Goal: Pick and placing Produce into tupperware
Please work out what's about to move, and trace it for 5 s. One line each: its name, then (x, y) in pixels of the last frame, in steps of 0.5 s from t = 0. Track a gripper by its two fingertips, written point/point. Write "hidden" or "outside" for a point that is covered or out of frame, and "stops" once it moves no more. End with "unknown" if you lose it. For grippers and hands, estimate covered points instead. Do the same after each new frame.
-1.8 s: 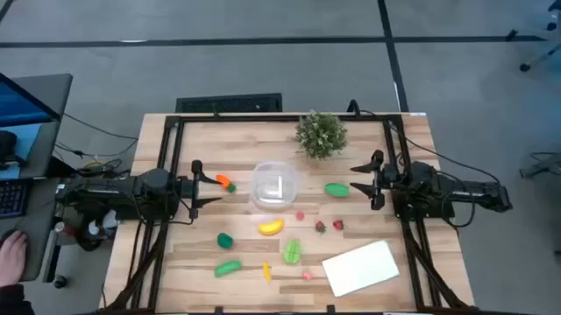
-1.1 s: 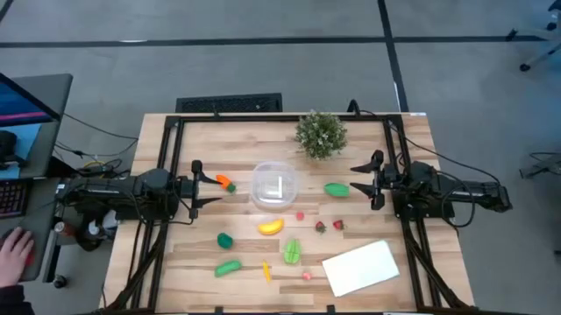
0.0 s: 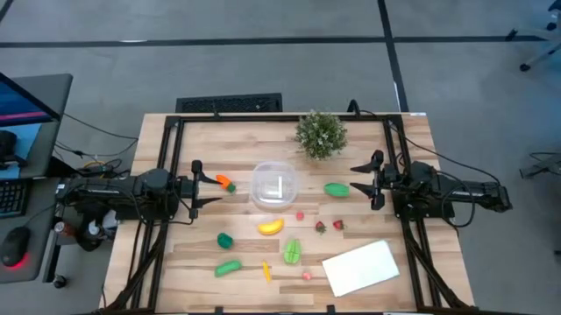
robot's left gripper: (223, 185)/(223, 198) (223, 185)/(223, 198) (223, 185)/(223, 198) (223, 184)/(222, 197) (223, 184)/(222, 197) (223, 186)/(222, 199) (222, 172)/(224, 184) (226, 178)/(225, 191) (232, 177)/(232, 190) (226, 173)/(224, 184) (225, 173)/(223, 185)

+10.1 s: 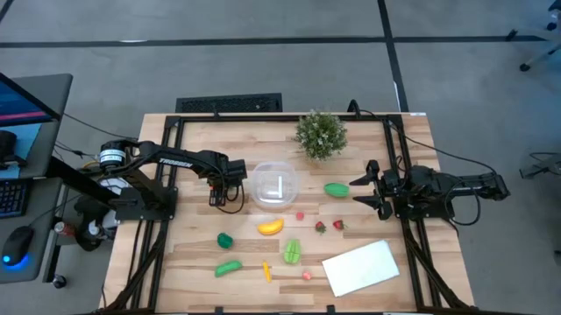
orange toy carrot: (221, 186) (221, 186) (221, 186) (221, 186) (221, 186) (221, 186) (221, 185) (226, 181) hidden (272, 179) (272, 180)
robot's left gripper: (222, 181)/(221, 191) (223, 181)/(223, 189) (223, 181)/(223, 190) (225, 181)/(225, 193) (223, 182)/(223, 193) (223, 183)/(223, 192) (222, 184)/(222, 192) (228, 179)/(228, 188) (250, 172)/(249, 181) (273, 173)/(273, 182) (275, 177)/(275, 186)

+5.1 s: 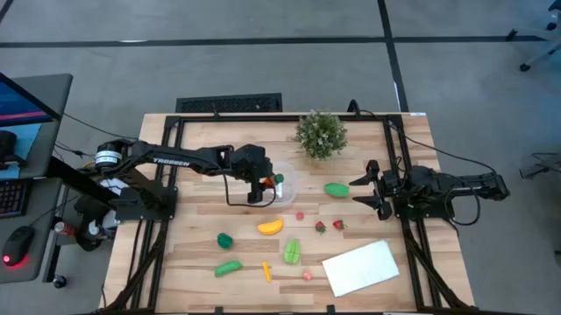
orange toy carrot: (273, 180) (274, 180) (272, 177) (275, 177) (281, 176) stops
robot's left gripper: (274, 177)/(274, 186) (276, 175)/(275, 185) (273, 174)/(273, 183) (273, 171)/(273, 181) (276, 167)/(276, 182) (272, 167)/(269, 184) (245, 189)/(242, 207) (240, 203)/(238, 220) stops
robot's right gripper: (352, 198)/(349, 185) (352, 198)/(349, 185) (352, 198)/(349, 185) (351, 199)/(348, 186) (351, 199)/(348, 185) (350, 197)/(348, 185) (348, 202)/(345, 190) (343, 196)/(344, 184) (341, 194)/(344, 183) (337, 195)/(340, 184) (335, 194)/(339, 182)

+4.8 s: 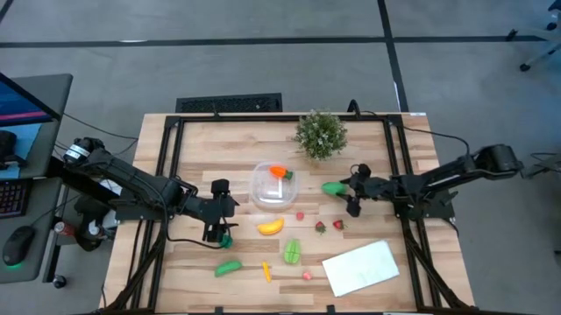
green oval toy gourd: (334, 188) (333, 189) (332, 189) (331, 189) (330, 190) (323, 194) (317, 197) (309, 199) (293, 197) (272, 186) (271, 183)
robot's right gripper: (335, 193)/(339, 182) (333, 195)/(337, 183) (329, 196)/(333, 183) (329, 195)/(333, 184) (329, 196)/(333, 184) (328, 199)/(331, 189) (319, 206)/(321, 194) (306, 206)/(307, 192) (290, 204)/(291, 191) (269, 193)/(271, 180) (268, 184)/(273, 173)

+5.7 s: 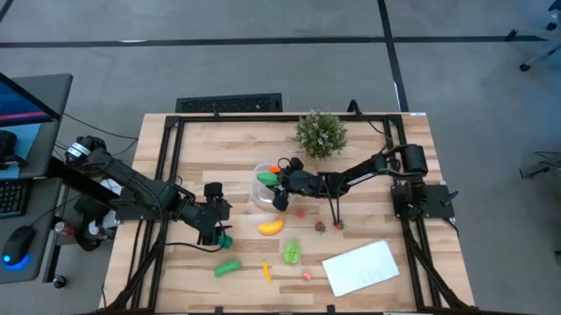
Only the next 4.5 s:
robot's left gripper: (232, 208)/(231, 226) (232, 208)/(231, 226) (232, 208)/(231, 226) (232, 208)/(231, 226) (230, 214)/(229, 232) (225, 220)/(223, 237) (222, 223)/(223, 240) (224, 223)/(225, 239) (223, 228)/(225, 244) (226, 233)/(227, 249)
robot's right gripper: (266, 185)/(271, 174) (266, 184)/(271, 173) (266, 185)/(271, 172) (264, 186)/(269, 171) (271, 193)/(274, 177) (290, 215)/(288, 197) (298, 235)/(292, 218) (302, 243)/(296, 226) stops

